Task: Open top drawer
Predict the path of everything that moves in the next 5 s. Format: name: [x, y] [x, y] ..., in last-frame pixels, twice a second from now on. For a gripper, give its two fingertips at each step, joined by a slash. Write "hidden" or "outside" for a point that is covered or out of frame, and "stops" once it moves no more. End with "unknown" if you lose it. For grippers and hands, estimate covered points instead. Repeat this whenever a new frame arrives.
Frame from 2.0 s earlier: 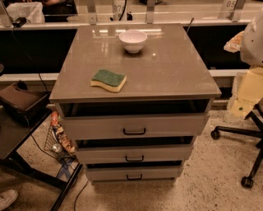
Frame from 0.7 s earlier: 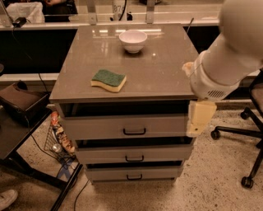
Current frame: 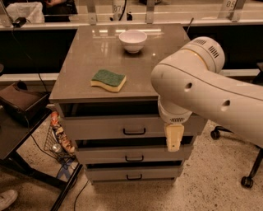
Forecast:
grey drawer with black handle: [134, 121] [134, 121] [134, 121] [134, 121] [134, 121] [134, 121] [134, 121] [134, 123] [135, 129] [135, 131] [135, 132]
robot gripper with yellow fingers: [173, 150]/[168, 89] [170, 153]/[165, 93] [159, 167]/[156, 111] [152, 173]/[149, 120] [146, 175]/[143, 124] [141, 175]/[138, 126] [136, 176]/[134, 127] [134, 164]/[134, 135] [134, 154]/[134, 146] [135, 157]/[135, 149] [136, 160]/[136, 153]

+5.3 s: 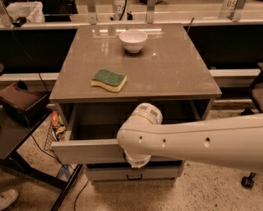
robot gripper with yellow fingers: [136, 162]/[136, 155] [137, 164]/[137, 157] [138, 167]/[138, 160] [144, 169]/[143, 163] [156, 160]/[154, 155] [167, 146]/[165, 141] [171, 133]/[168, 129] [169, 131]/[166, 127] [167, 129]/[164, 125] [168, 131]/[164, 127] [171, 140]/[167, 136]

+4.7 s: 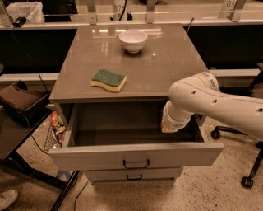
grey drawer with black handle: [136, 136] [136, 138] [136, 141] [136, 142] [136, 142] [136, 142] [136, 142] [137, 149] [138, 154] [138, 159] [138, 161]
robot gripper with yellow fingers: [168, 131]/[164, 127] [172, 144]/[168, 140] [174, 148]/[170, 144] [177, 152]/[173, 148] [173, 145]/[169, 141] [166, 141]/[163, 138] [168, 152]/[164, 149] [176, 166]/[172, 162] [181, 174]/[176, 170] [186, 182]/[181, 178] [188, 185]/[183, 181]

